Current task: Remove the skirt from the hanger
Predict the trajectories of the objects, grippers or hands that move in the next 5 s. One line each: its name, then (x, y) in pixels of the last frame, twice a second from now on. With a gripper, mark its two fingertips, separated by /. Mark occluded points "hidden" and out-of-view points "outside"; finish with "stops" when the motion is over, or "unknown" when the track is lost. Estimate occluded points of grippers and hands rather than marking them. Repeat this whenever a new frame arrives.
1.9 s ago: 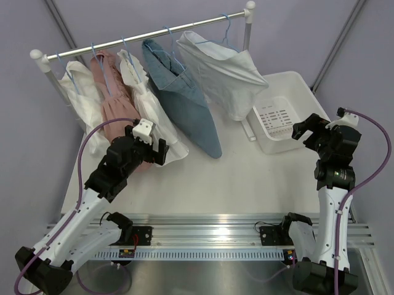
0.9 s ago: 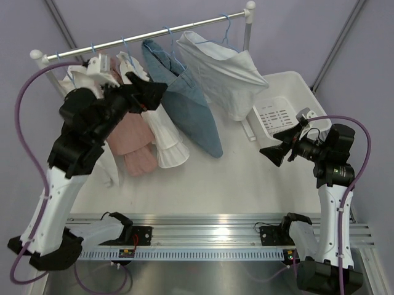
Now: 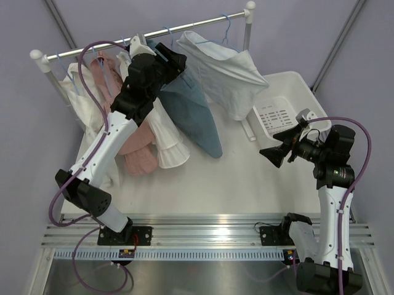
blue denim skirt: (185, 100) (179, 90) (178, 82) (186, 91) (179, 117) (188, 147) (192, 159) (194, 161) (196, 162) (204, 161) (206, 178)
blue wire hanger: (172, 61) (172, 56) (176, 52) (184, 60) (179, 90) (192, 128) (201, 144) (205, 146) (204, 146) (203, 143) (204, 126)
robot's left gripper: (172, 65)/(183, 56) (180, 59)/(182, 57) (187, 56)/(187, 56) (190, 69)/(190, 69) (184, 99)/(184, 99) (187, 145)/(187, 145) (196, 158)/(197, 158) (201, 160)/(201, 160) (198, 164)/(198, 164) (194, 163)/(194, 163) (202, 136)/(202, 136)
robot's right gripper: (260, 150)/(273, 136) (261, 150)/(273, 135) (261, 150)/(273, 135) (260, 151)/(273, 136) (259, 156)/(269, 140) (248, 128)/(261, 114) (228, 118)/(246, 112) (235, 115)/(239, 113) (241, 113)/(241, 113) (247, 112)/(247, 112) (237, 131)/(237, 131)

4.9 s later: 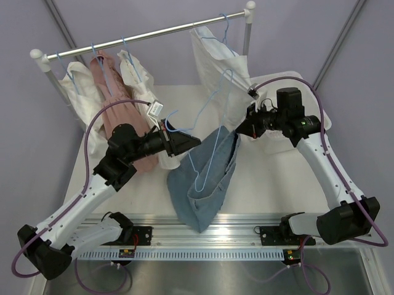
blue denim skirt: (204, 178) (212, 179) (219, 180) stops
blue wire hanger: (206, 129) (195, 113) (187, 93) (186, 66) (177, 51) (173, 54) (177, 59) (181, 66) (182, 68) stops
robot's left gripper: (200, 140)/(201, 140) (186, 131)/(186, 131) (189, 98)/(189, 98) (191, 68)/(191, 68) (181, 54)/(181, 54) (178, 49)/(179, 48) (178, 51)/(178, 50) (177, 54)/(179, 53) (173, 63)/(183, 56) (164, 86)/(181, 80) (140, 115)/(161, 121)
robot's right gripper: (237, 130)/(237, 130) (236, 140)/(239, 135) (241, 153)/(250, 135) (244, 159)/(251, 140) (244, 159)/(250, 141) (244, 160)/(250, 141) (244, 161)/(249, 142) (244, 162)/(249, 143) (245, 169)/(248, 148) (238, 194)/(233, 171) (226, 213)/(219, 193)

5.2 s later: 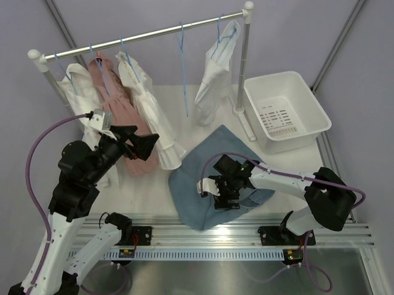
blue denim skirt: (219, 179) (216, 175) (245, 133) (305, 94) (305, 56) (277, 108) stops
blue wire hanger: (134, 74) (134, 74) (134, 74) (134, 74) (134, 74) (134, 74) (134, 74) (134, 74) (134, 74) (134, 74) (143, 73)
robot's left gripper: (138, 126)/(158, 133) (139, 141)/(158, 148) (140, 142)/(157, 149) (138, 141)/(156, 148) (137, 142)/(155, 150) (134, 141)/(153, 148) (132, 127)/(152, 130) (135, 90)/(155, 83) (132, 78)/(146, 70) (137, 73)/(144, 69) (144, 70)/(145, 70)
robot's right gripper: (226, 209)/(222, 191) (223, 188)/(223, 188) (268, 96)/(269, 96) (324, 17)/(325, 17) (334, 2)/(334, 2) (282, 87)/(287, 86) (274, 103)/(292, 94) (255, 147)/(263, 134) (253, 156)/(260, 140) stops

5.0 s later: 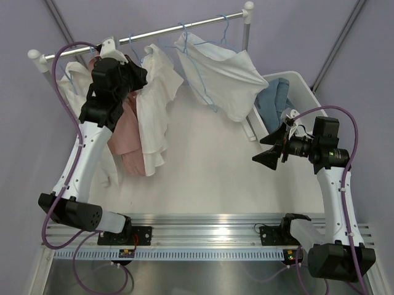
white ruffled skirt: (154, 104) (156, 106) (151, 146) (169, 192) (183, 194) (187, 188) (204, 177) (203, 180) (202, 191) (206, 190) (214, 188)
blue wire hanger: (143, 73) (143, 70) (146, 111) (178, 157) (198, 159) (198, 154) (207, 142) (207, 135) (202, 116) (195, 99) (171, 117)
robot's left gripper: (144, 70)/(145, 70) (141, 71)/(141, 71) (142, 113)/(142, 113) (178, 166)/(178, 166) (197, 162)/(197, 162) (196, 157)/(196, 157) (192, 157)/(193, 157) (192, 154)/(192, 154) (195, 127)/(195, 127) (188, 113)/(188, 113) (150, 131)/(150, 131)
robot's right gripper: (253, 157)/(260, 141) (253, 159)/(260, 142) (255, 155)/(260, 137) (227, 151)/(238, 135) (219, 146)/(236, 138) (227, 145)/(229, 144) (246, 129)/(246, 129) (236, 142)/(236, 142) (234, 150)/(234, 150) (238, 147)/(238, 147) (238, 140)/(241, 135)

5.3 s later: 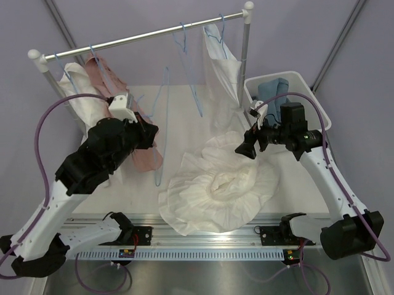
white ruffled skirt: (219, 186) (219, 186) (219, 186) (219, 186) (219, 186) (219, 186) (219, 186) (232, 167) (292, 116) (312, 81) (295, 88)
blue wire hanger: (158, 126) (155, 87) (152, 60) (152, 62) (152, 73) (152, 75) stops
robot's left gripper: (156, 126)/(156, 126) (154, 80)/(154, 80) (149, 58)/(150, 58) (152, 56)/(152, 56) (150, 65)/(153, 64) (132, 80)/(153, 74) (117, 129)/(140, 129) (117, 146)/(139, 149) (118, 146)/(140, 148) stops
robot's right gripper: (236, 150)/(245, 135) (242, 155)/(252, 137) (243, 157)/(251, 139) (243, 158)/(251, 139) (242, 163)/(249, 143) (236, 186)/(234, 163) (232, 178)/(232, 162) (237, 146)/(237, 146) (311, 61)/(311, 61) (341, 9)/(341, 9) (310, 26)/(310, 26)

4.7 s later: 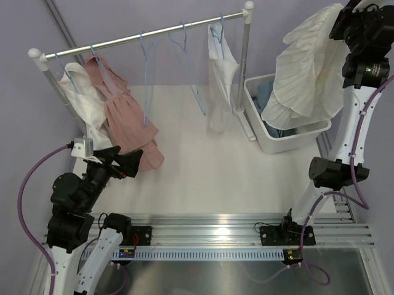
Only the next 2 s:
white ruffled skirt: (309, 74) (288, 96) (284, 110) stops
robot's left gripper: (120, 146)/(141, 149) (121, 147)/(142, 150) (127, 149)/(146, 153) (133, 151)/(151, 156) (133, 151)/(151, 156)
robot's right gripper: (331, 13)/(331, 13) (306, 56)/(306, 56) (291, 113)/(292, 113) (283, 119)/(300, 113) (294, 106)/(317, 101)

